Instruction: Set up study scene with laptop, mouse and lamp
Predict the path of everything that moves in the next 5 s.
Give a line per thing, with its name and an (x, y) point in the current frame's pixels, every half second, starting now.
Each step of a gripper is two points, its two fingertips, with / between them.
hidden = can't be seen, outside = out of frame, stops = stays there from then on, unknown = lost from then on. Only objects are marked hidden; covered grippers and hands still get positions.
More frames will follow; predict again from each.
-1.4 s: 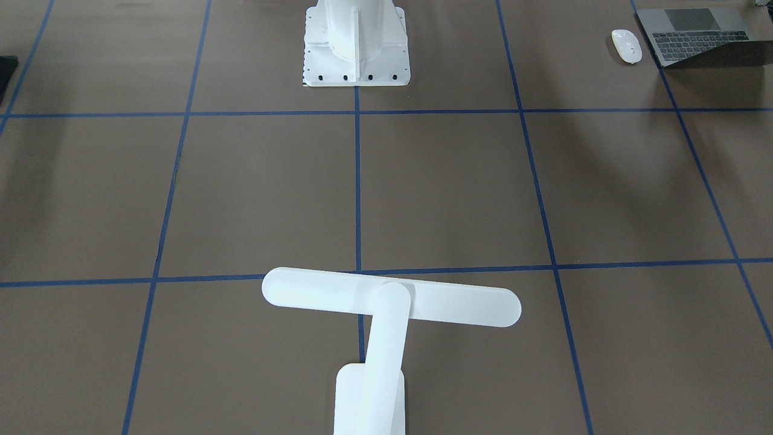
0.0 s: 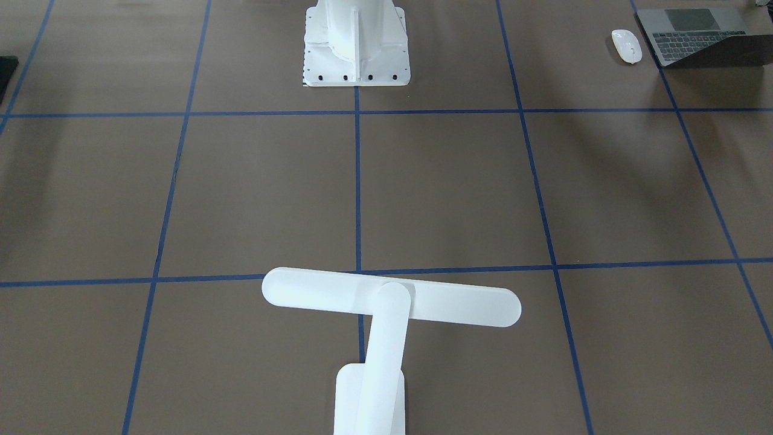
gray laptop: (715, 39) (723, 45) (730, 52) (736, 63) (739, 80) (726, 96) (662, 114) (591, 128) (518, 141) (478, 150) (460, 155)
robot's left gripper: outside outside outside outside outside outside (738, 99)/(738, 102) (636, 106)/(637, 109) (562, 123)/(562, 125) (523, 141)/(523, 144) (509, 147)/(509, 150)

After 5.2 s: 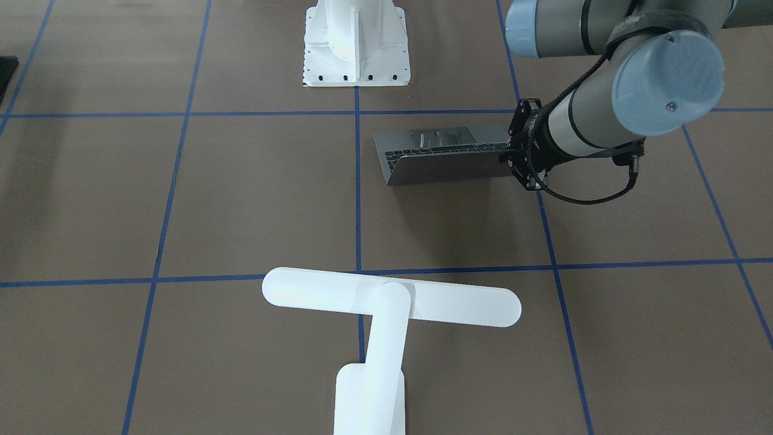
gray laptop: (454, 157) (450, 163) (446, 170) (442, 176) (443, 179) stops
robot's left gripper: (504, 156)/(505, 159) (499, 184)/(499, 186) (492, 200)/(492, 202) (479, 211)/(479, 213) (475, 207)/(475, 219) (473, 187)/(473, 233) (495, 190)/(494, 241) (560, 191)/(557, 240) (610, 186)/(601, 233) (632, 170)/(614, 210) (637, 170)/(613, 205)

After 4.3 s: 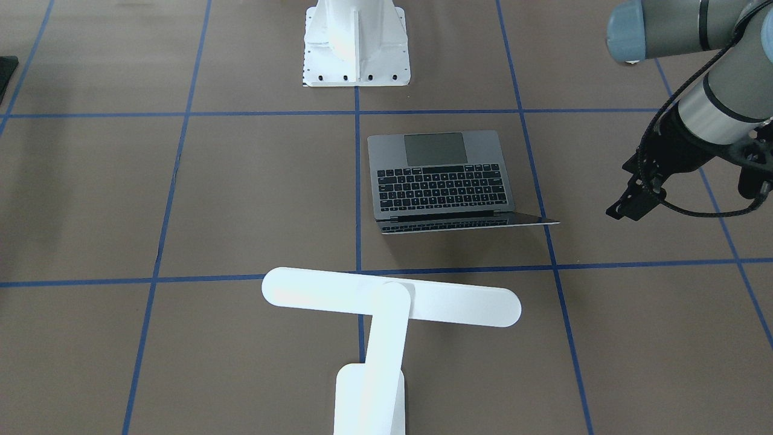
robot's left gripper: (627, 173)/(611, 214) (637, 170)/(615, 207) (642, 165)/(616, 198) (637, 159)/(610, 191) (633, 156)/(605, 187) (631, 156)/(603, 186) stops

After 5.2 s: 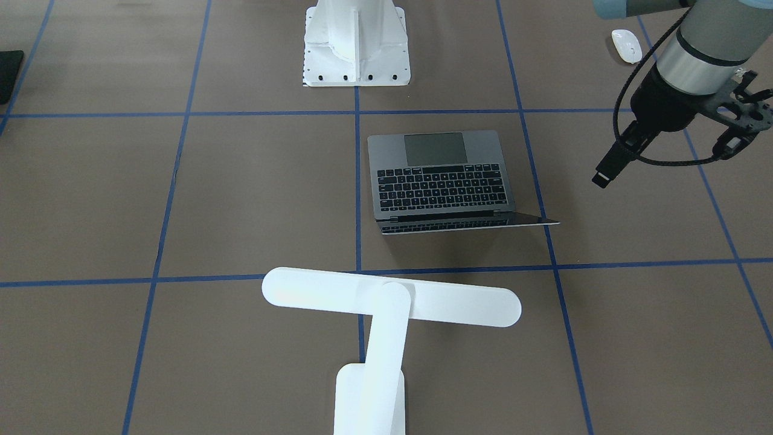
black mouse pad: (5, 73) (12, 81) (20, 90) (65, 93) (122, 94) (172, 102) (216, 118) (260, 134) (289, 146) (298, 153) (306, 161)
robot's left gripper: (628, 154)/(599, 183) (629, 155)/(600, 185) (635, 155)/(603, 183) (657, 156)/(618, 178) (692, 155)/(648, 171) (726, 155)/(679, 168) (737, 156)/(689, 167) (740, 158)/(692, 170) (741, 161)/(693, 174) (743, 169)/(696, 181) (747, 169)/(700, 182)
robot's right gripper: outside outside (14, 69)/(14, 69) (39, 73)/(39, 73) (109, 79)/(109, 79) (201, 94)/(201, 94) (248, 116)/(248, 116) (280, 133)/(280, 133) (308, 156)/(307, 156) (326, 171)/(326, 171) (330, 182)/(330, 182)

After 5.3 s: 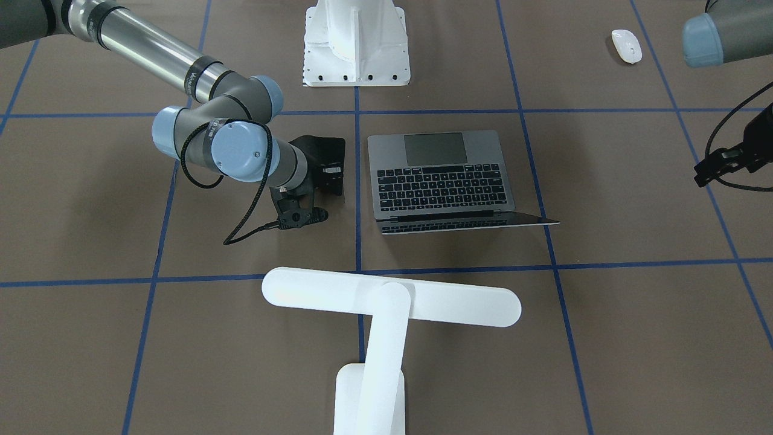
robot's left gripper: (747, 169)/(700, 182) (747, 169)/(700, 182) (747, 169)/(700, 182) (747, 170)/(700, 183) (746, 170)/(699, 183) (747, 163)/(700, 175) (744, 132)/(701, 143) (710, 110)/(674, 119) (675, 86)/(643, 95) (671, 65)/(639, 74) (657, 56)/(625, 65)
robot's right gripper: (327, 187)/(327, 187) (325, 189)/(325, 189) (328, 190)/(322, 191) (338, 191)/(303, 199) (329, 203)/(290, 211) (291, 231)/(249, 236) (201, 266)/(157, 267) (110, 265)/(65, 269) (36, 244)/outside (2, 233)/outside (0, 228)/outside

